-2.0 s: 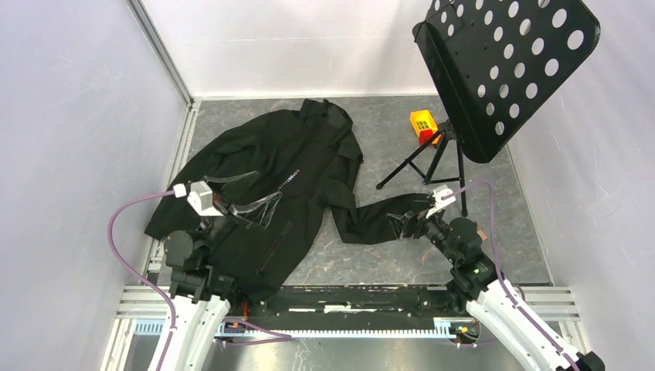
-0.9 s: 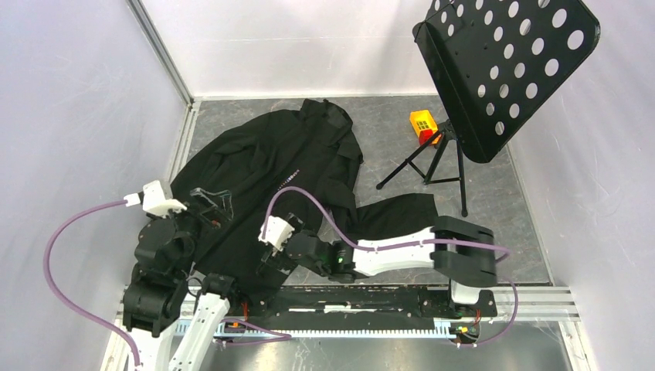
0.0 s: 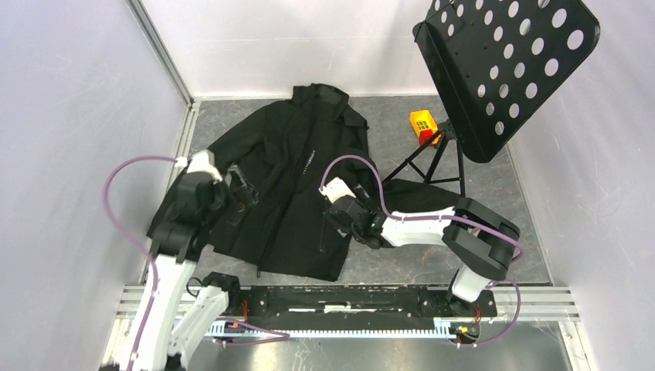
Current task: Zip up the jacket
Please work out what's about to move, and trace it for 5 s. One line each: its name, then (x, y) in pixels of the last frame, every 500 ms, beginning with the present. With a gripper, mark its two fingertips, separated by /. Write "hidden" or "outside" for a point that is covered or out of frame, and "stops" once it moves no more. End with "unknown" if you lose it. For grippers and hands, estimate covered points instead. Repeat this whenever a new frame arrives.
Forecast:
robot's left gripper: (228, 200)/(255, 189) (231, 210)/(251, 198) (223, 207)/(244, 196) (221, 206)/(245, 195) (252, 216)/(266, 208) (278, 233)/(288, 225) (279, 236)/(289, 229) (287, 227)/(287, 227) (298, 219)/(298, 219) (299, 219)/(299, 219) (282, 218)/(294, 212)
robot's right gripper: (344, 218)/(364, 202) (288, 241)/(310, 233) (256, 252)/(270, 253) (265, 258)/(265, 258) (281, 259)/(281, 259) (283, 254)/(283, 254) (283, 252)/(283, 252) (287, 251)/(287, 251) (294, 248)/(296, 246) (296, 243)/(298, 240) (295, 238)/(295, 238)

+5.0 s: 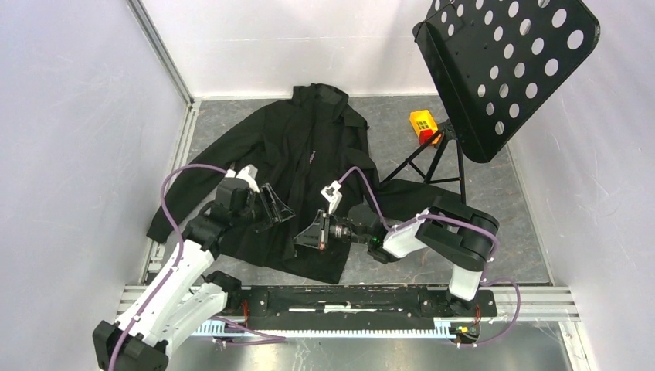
robot's left gripper: (281, 218)/(294, 213) (283, 225)/(292, 224) (286, 228)/(295, 228) (292, 225)/(294, 225) (310, 218)/(310, 218) (323, 215)/(323, 215) (327, 213)/(327, 213) (330, 214)/(330, 214) (332, 215)/(332, 215) (320, 217)/(331, 216) (307, 229)/(314, 228)
robot's right gripper: (294, 238)/(294, 238) (295, 237)/(295, 237) (296, 238)/(296, 238) (296, 235)/(296, 235) (302, 237)/(305, 234) (315, 232)/(317, 229) (315, 232)/(318, 225) (320, 237)/(323, 229) (315, 233)/(316, 228) (317, 229)/(317, 229) (317, 226)/(317, 226)

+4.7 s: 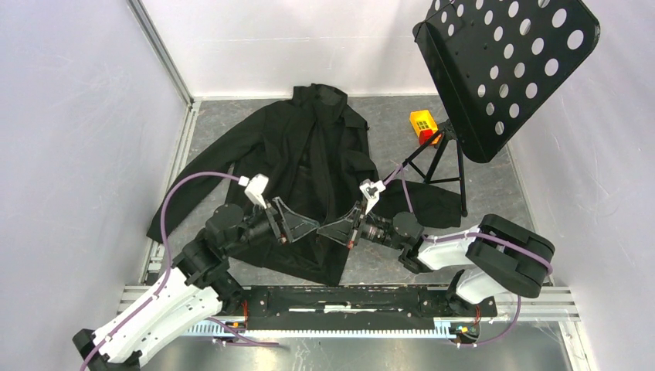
robot's left gripper: (307, 223)/(319, 222) (313, 235)/(318, 234) (310, 235)/(316, 235) (315, 235)/(315, 235) (315, 236)/(315, 236) (314, 239)/(314, 239) (313, 241)/(313, 241) (313, 242)/(313, 242) (296, 243)/(314, 240) (270, 235)/(293, 233) (261, 237)/(274, 236)
robot's right gripper: (318, 228)/(318, 228) (314, 225)/(314, 225) (313, 225)/(313, 225) (313, 225)/(314, 225) (316, 229)/(318, 225) (313, 232)/(314, 230) (309, 229)/(311, 228) (310, 229)/(311, 229) (313, 224)/(313, 224) (320, 236)/(320, 236) (330, 238)/(330, 238)

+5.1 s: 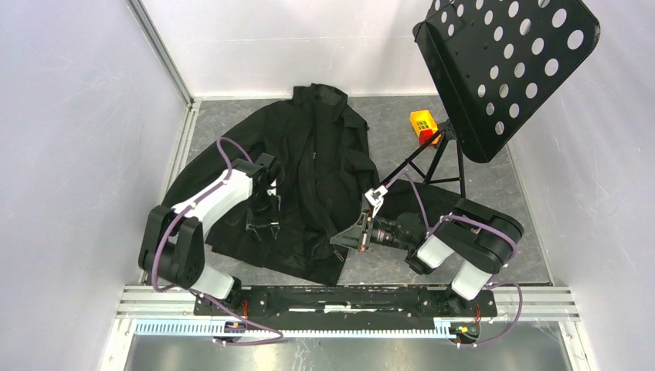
robot's left gripper: (262, 238)/(276, 237) (260, 238)/(273, 239) (267, 228)/(267, 228) (280, 215)/(289, 214) (281, 227)/(296, 225) (277, 242)/(291, 243) (277, 245)/(291, 246) (281, 246)/(291, 246) (282, 243)/(284, 243) (283, 239)/(283, 239) (297, 222)/(297, 222)
robot's right gripper: (331, 239)/(331, 239) (332, 240)/(332, 240) (332, 240)/(332, 240) (332, 240)/(332, 240) (332, 241)/(332, 241) (332, 241)/(332, 241) (332, 241)/(332, 241) (332, 241)/(332, 241) (332, 241)/(332, 241) (332, 237)/(332, 237) (321, 222)/(321, 222)

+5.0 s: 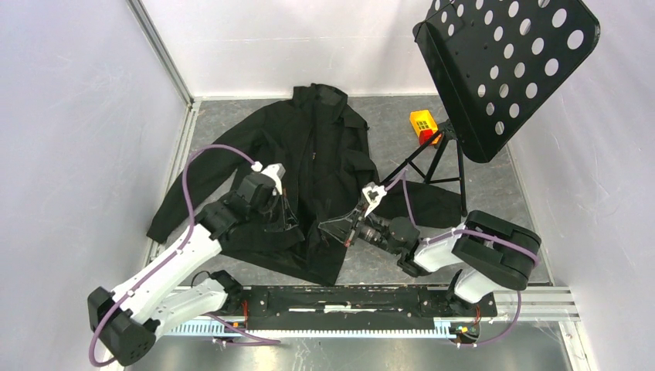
robot's left gripper: (297, 222)/(297, 222) (301, 223)/(301, 223) (303, 224)/(303, 224) (298, 219)/(298, 219) (297, 222)/(297, 222) (300, 220)/(300, 220) (304, 218)/(304, 218) (307, 216)/(307, 216) (303, 208)/(303, 208) stops

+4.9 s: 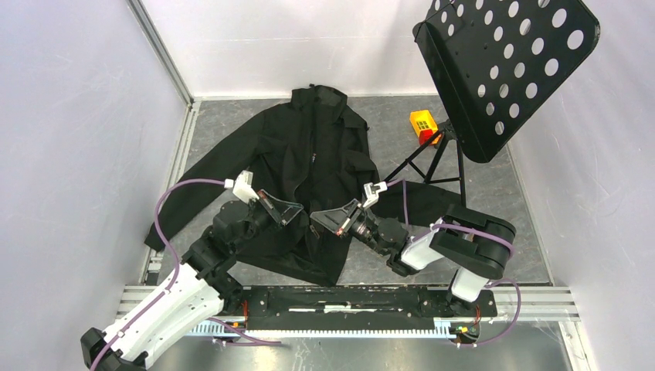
robot's left gripper: (301, 205)/(301, 205) (303, 234)/(303, 234) (302, 242)/(313, 241) (299, 247)/(316, 247) (300, 252)/(312, 252) (301, 251)/(315, 251) (310, 247)/(310, 247) (303, 246)/(317, 247) (305, 246)/(308, 247) (311, 233)/(311, 234) (316, 220)/(316, 220)
robot's right gripper: (313, 213)/(313, 213) (340, 233)/(340, 233) (355, 237)/(355, 237) (354, 240)/(354, 240) (354, 240)/(354, 240) (354, 241)/(354, 241) (353, 241)/(353, 241) (352, 241)/(352, 241) (351, 242)/(351, 242) (343, 234)/(343, 234) (325, 218)/(325, 218)

